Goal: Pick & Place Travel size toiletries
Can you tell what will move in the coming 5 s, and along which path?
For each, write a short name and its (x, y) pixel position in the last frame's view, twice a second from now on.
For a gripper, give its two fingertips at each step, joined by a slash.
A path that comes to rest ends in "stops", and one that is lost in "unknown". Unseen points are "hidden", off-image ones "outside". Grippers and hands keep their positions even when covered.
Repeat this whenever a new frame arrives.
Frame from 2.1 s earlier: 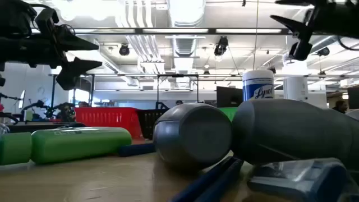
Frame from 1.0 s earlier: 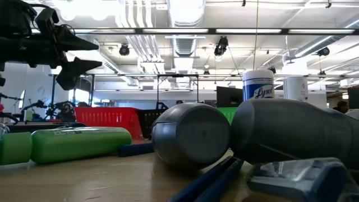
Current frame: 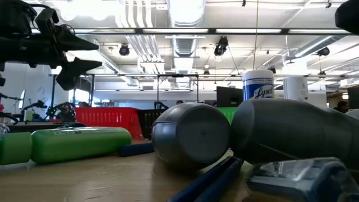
green bottle: hidden hidden hidden (343, 45) (294, 84) hidden hidden hidden hidden hidden hidden
dark gray bottle: (352, 126) (352, 126) (352, 126) (352, 126) (352, 126) (352, 126) (352, 126) (352, 126) (352, 126) (352, 126) (298, 72)
robot's right gripper: outside outside outside outside (271, 92)/(286, 98) (261, 57)/(284, 76) outside outside/(330, 108) outside/(322, 139) outside/(351, 150) (326, 48)/(311, 64)

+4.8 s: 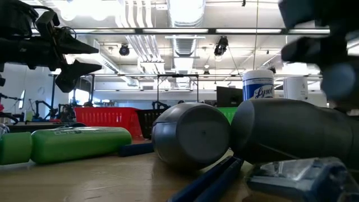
dark gray bottle: (347, 83) (224, 56) (217, 98) hidden hidden hidden hidden hidden hidden hidden hidden
robot's right gripper: outside/(350, 107) (204, 56)/(218, 66) (199, 104)/(219, 111) (227, 74)/(239, 86) (325, 79)/(278, 80) (341, 138)/(270, 125) (302, 138)/(269, 133) (231, 61)/(245, 68) (212, 99)/(232, 106) (210, 90)/(240, 100) (297, 35)/(292, 72)

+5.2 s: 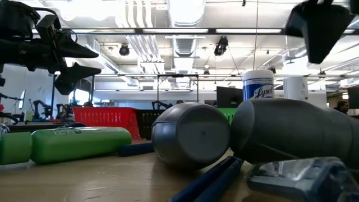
dark gray bottle: (300, 135) (300, 135) (300, 135) (300, 135) (300, 135) (283, 93) (261, 40) (247, 58) (233, 74) (217, 93) (207, 105)
blue disposable razor: (212, 177) (212, 177) (212, 177) (206, 178) (199, 178) (207, 176) (219, 173) stops
blue razor with clear cap: (306, 182) (306, 182) (306, 182) (280, 180) (264, 182) (266, 183) (272, 183) stops
robot's right gripper: outside/(314, 62) outside/(318, 82) outside/(307, 123) outside/(300, 146) outside/(290, 162) (335, 133)/(309, 130) (243, 49)/(258, 60) (234, 63)/(252, 70) (197, 75)/(217, 82) (204, 97)/(223, 102) (197, 110)/(218, 116)

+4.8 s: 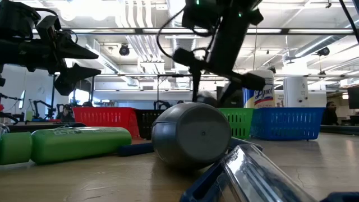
dark gray bottle: (191, 136) (191, 136) (192, 136) (194, 136) (197, 135) (209, 136) (223, 79) (227, 55) (226, 79) (225, 103) (225, 103)
blue disposable razor: (219, 173) (219, 173) (219, 173) (221, 173) (223, 173) (231, 173) (238, 172) stops
blue razor with clear cap: (272, 183) (272, 183) (273, 183) (275, 183) (276, 183) (279, 183) stops
robot's left gripper: (99, 75)/(97, 62) (99, 75)/(97, 62) (98, 76)/(97, 63) (98, 76)/(97, 64) (98, 78)/(97, 66) (98, 78)/(97, 66) (98, 79)/(97, 66) (98, 79)/(96, 67) (98, 79)/(96, 67) (96, 75)/(97, 58) (83, 80)/(87, 65)
robot's right gripper: (194, 107)/(213, 113) (195, 99)/(222, 107) (194, 82)/(235, 100) (154, 88)/(226, 110) (149, 131)/(219, 138) (159, 169)/(223, 165) (191, 96)/(219, 102) (217, 72)/(235, 72) (210, 102)/(236, 106) (213, 87)/(246, 92) (232, 86)/(255, 91)

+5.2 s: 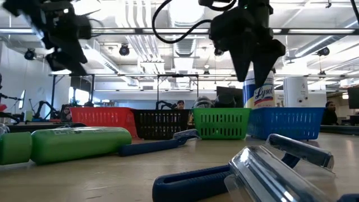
blue disposable razor: (2, 134) (2, 134) hidden hidden hidden (117, 80) hidden hidden hidden hidden hidden
blue disposable razor: (65, 128) (65, 128) (65, 128) (65, 128) (65, 128) (65, 128) (65, 128) (65, 128) (65, 128) (52, 116) (113, 81)
robot's left gripper: (86, 79)/(87, 69) (38, 83)/outside (12, 133)/outside outside (22, 73)/(1, 68) (113, 81)/(120, 75) (115, 105)/(129, 97) (89, 69)/(56, 58) (96, 130)/(56, 130) (83, 119)/(68, 117) (122, 81)/(129, 77)
robot's right gripper: (243, 82)/(260, 88) (271, 81)/(282, 86) (278, 83)/(288, 88) (277, 84)/(287, 88) (272, 81)/(281, 85) (261, 79)/(274, 83) (260, 78)/(275, 83) (260, 78)/(275, 83) (263, 78)/(278, 84) (266, 78)/(278, 83) (260, 73)/(273, 77)

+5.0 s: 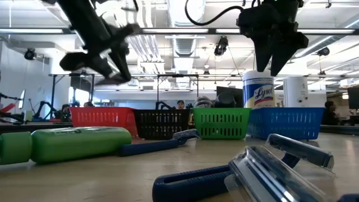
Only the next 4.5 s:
green bottle: hidden hidden hidden hidden hidden (0, 153) hidden (34, 74) (165, 17) (185, 4)
green bottle: (67, 145) (67, 145) (67, 145) (67, 145) (76, 144) (83, 144) stops
robot's left gripper: (122, 81)/(129, 77) (120, 100)/(133, 94) (67, 38)/(28, 11) (36, 83)/outside outside outside outside (33, 68)/outside (162, 20)/(155, 19) outside
robot's right gripper: (260, 73)/(273, 77) (259, 72)/(274, 77) (266, 68)/(279, 75) (290, 61)/(304, 70) (304, 58)/(331, 68) (300, 63)/(328, 73) (298, 63)/(328, 74) (257, 2)/(284, 46) outside/(222, 12) outside/(206, 4)

